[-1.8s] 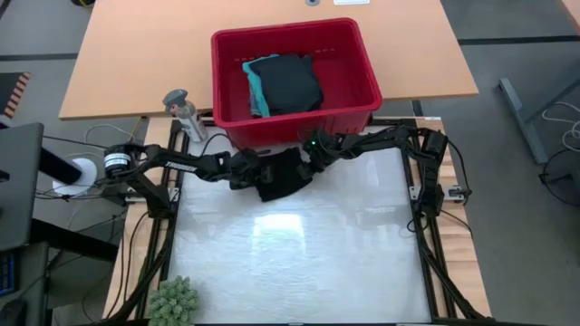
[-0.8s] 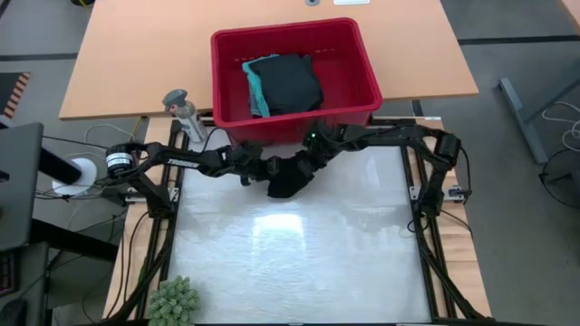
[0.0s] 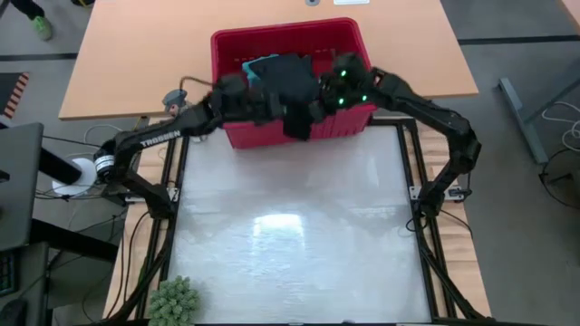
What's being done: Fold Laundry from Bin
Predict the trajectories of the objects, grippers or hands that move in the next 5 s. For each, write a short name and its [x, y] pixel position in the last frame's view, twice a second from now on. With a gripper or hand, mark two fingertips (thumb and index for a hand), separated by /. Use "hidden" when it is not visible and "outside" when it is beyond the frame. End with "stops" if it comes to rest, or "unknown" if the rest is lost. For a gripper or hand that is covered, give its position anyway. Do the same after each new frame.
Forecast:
black folded garment: [297, 118] [285, 71] stops
left gripper: [290, 108]/[290, 110] [272, 63]/[272, 66] [278, 77]/[278, 80] [279, 72]/[277, 81] [275, 66]/[264, 83] [270, 53]/[258, 67] [255, 36]/[252, 43] [217, 19]/[226, 30] [210, 66]/[214, 79] [203, 113]/[201, 129] [203, 146]/[199, 163]
right gripper: [304, 112]/[304, 115] [304, 63]/[304, 66] [297, 68]/[298, 71] [299, 65]/[303, 73] [312, 54]/[319, 60] [320, 41]/[325, 46] [345, 29]/[349, 36] [395, 46]/[390, 57] [390, 88]/[389, 99] [385, 130]/[388, 142] [379, 159]/[384, 172]
hand on the left: outside outside [258, 273]/[245, 279] [260, 267]/[246, 273] [250, 264]/[235, 270] [245, 269]/[228, 270] [224, 292]/[208, 283] outside outside outside outside
hand on the right: outside [330, 311]/[349, 308] [319, 266]/[336, 264] [325, 260]/[343, 258] [341, 253]/[361, 253] [359, 261]/[378, 258] [390, 279]/[411, 274] outside outside outside outside

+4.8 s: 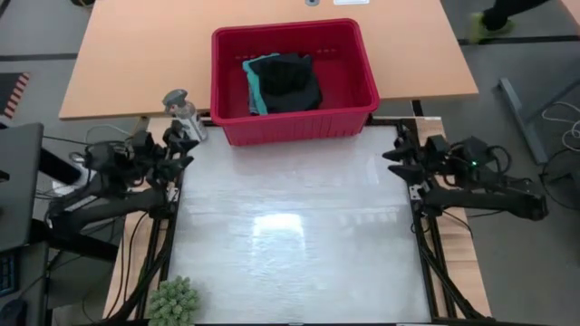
left gripper: [199, 141]/[194, 158] [209, 152]/[206, 169] [219, 164]/[218, 179] [226, 173]/[226, 187] [229, 179]/[229, 192] stops
right gripper: [382, 155]/[387, 168] [376, 166]/[381, 179] [370, 178]/[374, 191] [364, 187]/[369, 199] [360, 192]/[364, 203] stops
hand on the left: outside outside outside outside outside outside outside [25, 321]/[15, 322] [26, 315]/[10, 317] [27, 308]/[3, 311] [27, 308]/[3, 311]

